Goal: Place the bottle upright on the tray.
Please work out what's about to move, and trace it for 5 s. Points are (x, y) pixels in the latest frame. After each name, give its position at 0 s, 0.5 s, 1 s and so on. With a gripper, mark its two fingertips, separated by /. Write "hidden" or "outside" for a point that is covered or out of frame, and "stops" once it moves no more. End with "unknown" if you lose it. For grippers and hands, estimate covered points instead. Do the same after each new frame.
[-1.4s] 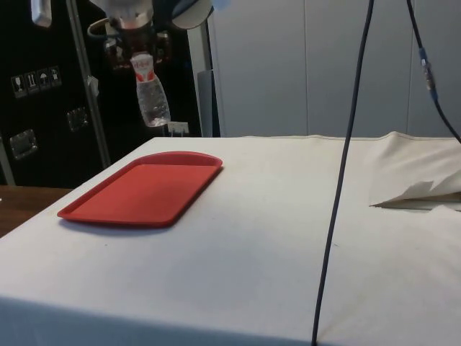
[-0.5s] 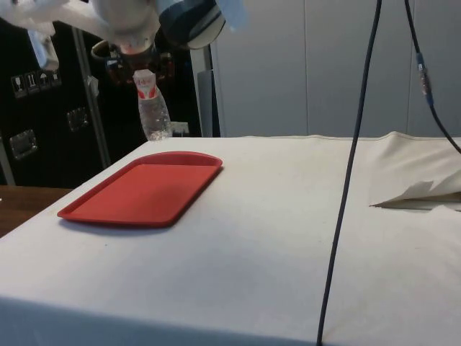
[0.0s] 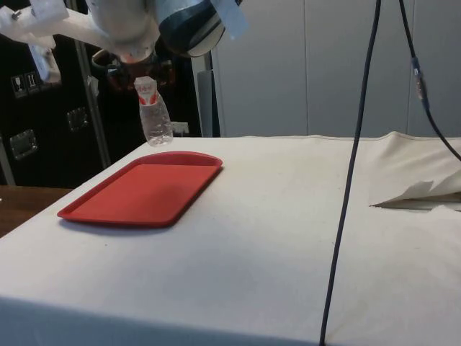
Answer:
clear plastic water bottle: (151, 99) (152, 111) (153, 124) (153, 135) (153, 137) (155, 139) (155, 140) (153, 140) (149, 141) stops
black robot gripper: (138, 94)/(158, 92) (140, 108)/(159, 106) (141, 122)/(161, 120) (141, 133)/(161, 131) (142, 135)/(161, 133) (143, 136)/(162, 133) (143, 137)/(162, 134) (140, 138)/(160, 135) (137, 139)/(156, 136) stops

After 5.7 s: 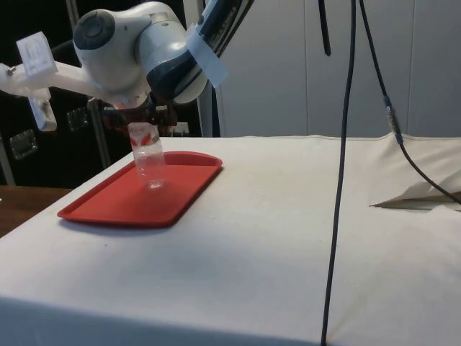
black robot gripper: (125, 141)/(164, 136) (123, 141)/(165, 136) (120, 141)/(166, 135) (116, 140)/(165, 135) (111, 137)/(161, 132) (109, 123)/(158, 119) (109, 119)/(157, 117) (109, 117)/(156, 116) (109, 114)/(154, 114) (108, 110)/(152, 112) (107, 107)/(151, 109)

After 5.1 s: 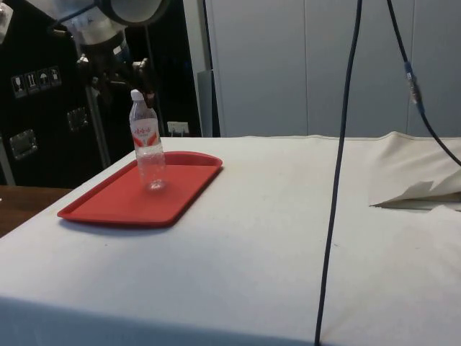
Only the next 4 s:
black robot gripper: (107, 107)/(151, 108) (106, 105)/(148, 105) (105, 100)/(146, 102) (105, 97)/(147, 96) (113, 90)/(156, 89) (127, 85)/(170, 83) (139, 81)/(183, 79) (148, 79)/(191, 75) (156, 74)/(198, 71)

